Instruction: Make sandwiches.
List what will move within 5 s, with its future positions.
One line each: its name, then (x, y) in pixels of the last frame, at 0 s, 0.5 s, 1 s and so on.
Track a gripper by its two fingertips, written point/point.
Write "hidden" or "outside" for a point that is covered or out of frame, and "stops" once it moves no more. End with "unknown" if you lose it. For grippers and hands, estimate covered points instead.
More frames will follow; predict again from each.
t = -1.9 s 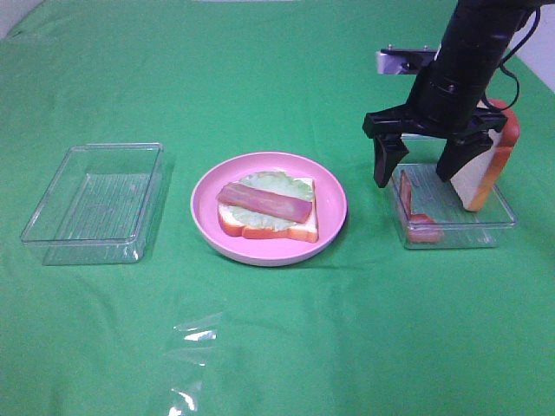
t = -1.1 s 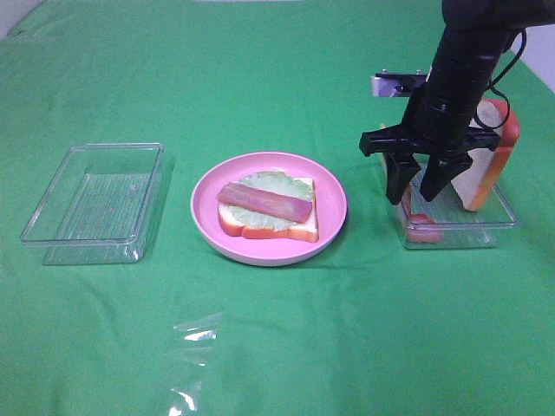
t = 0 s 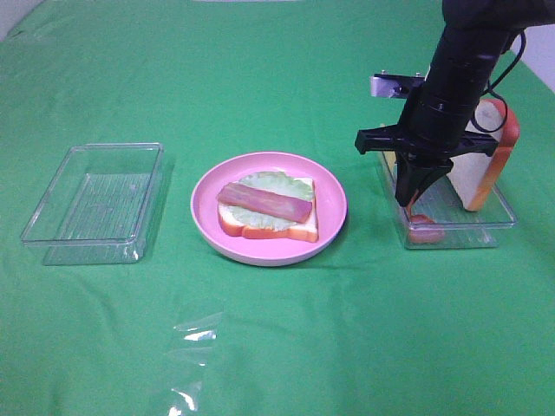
bacon strip: (417, 212) (398, 158) (326, 115) (266, 123) (255, 159) (244, 194) (256, 191) (258, 187) (265, 197) stops
black robot gripper: (404, 206)/(410, 204) (403, 137)/(409, 138) (337, 87)/(343, 91) (272, 101)/(278, 106) (268, 140)/(274, 142) (265, 179)/(270, 179) (280, 176)/(286, 176) (282, 171)/(287, 171) (269, 186)/(322, 165) (298, 153)/(365, 138) (334, 112)/(409, 108)

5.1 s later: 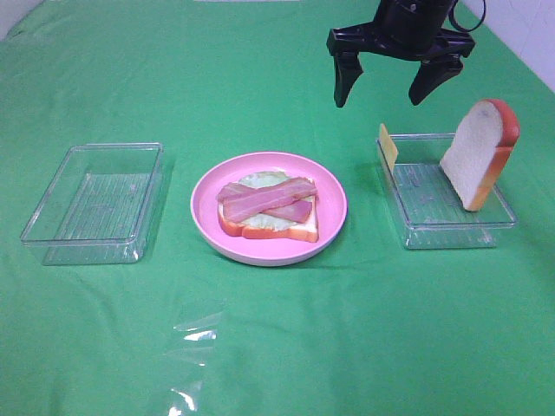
yellow cheese slice: (388, 153) (388, 153) (388, 153) (388, 153) (388, 153) (391, 154) (393, 154) (397, 145) (349, 137) (273, 143) (241, 159)
black robot gripper: (339, 107)/(415, 104) (343, 124)/(413, 126) (348, 142)/(412, 148) (360, 152)/(406, 157) (370, 155)/(402, 157) (381, 156)/(396, 156) (388, 153)/(395, 152) (396, 136)/(402, 134) (347, 125)/(353, 125) (272, 131)/(277, 136) (240, 149)/(243, 154)

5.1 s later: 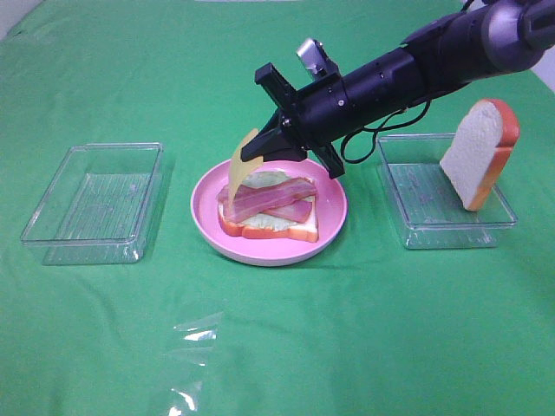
yellow cheese slice: (243, 166) (254, 173) (262, 182) (270, 186) (279, 191) (279, 197) stops
black robot gripper: (241, 156)/(245, 161) (250, 163)/(254, 168) (265, 175)/(270, 180) (270, 176)/(287, 183) (276, 157)/(326, 168) (311, 130)/(380, 141) (389, 111)/(465, 120) (468, 92)/(549, 99) (462, 117)/(541, 126) (451, 144)/(522, 153) (460, 149)/(508, 151)

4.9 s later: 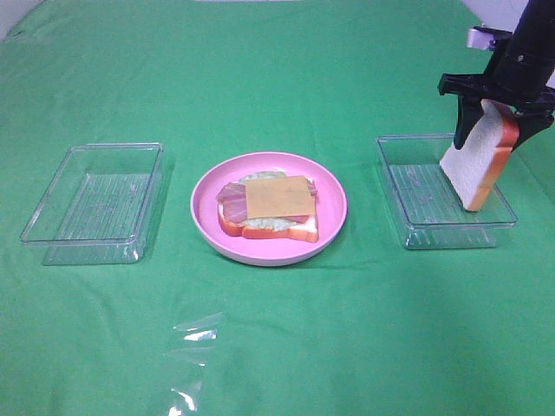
white bread slice: (480, 154) (475, 155) (475, 154) (479, 97) (430, 86) (309, 117) (270, 158) (262, 176) (262, 180) (267, 189) (275, 196)
black robot gripper: (458, 149)/(509, 152) (471, 151)/(498, 144) (473, 149)/(499, 142) (477, 92)/(509, 86) (433, 79)/(473, 81) (314, 111)/(354, 119) (272, 149)/(308, 162) (264, 168)/(301, 181) (263, 172)/(299, 185) (270, 177)/(302, 203) (304, 147)/(354, 164)

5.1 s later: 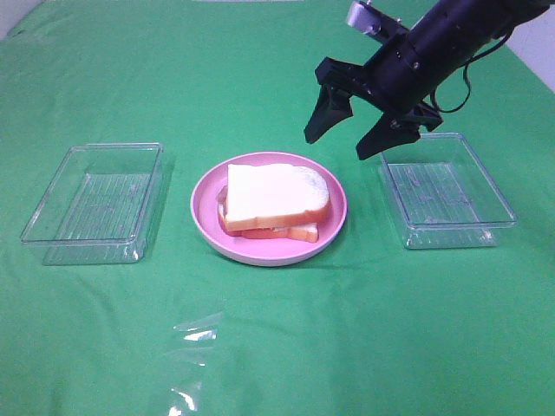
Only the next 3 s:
black robot gripper: (309, 142)/(361, 159) (380, 115)/(447, 114) (450, 122)/(519, 118) (487, 132)/(553, 130) outside outside outside

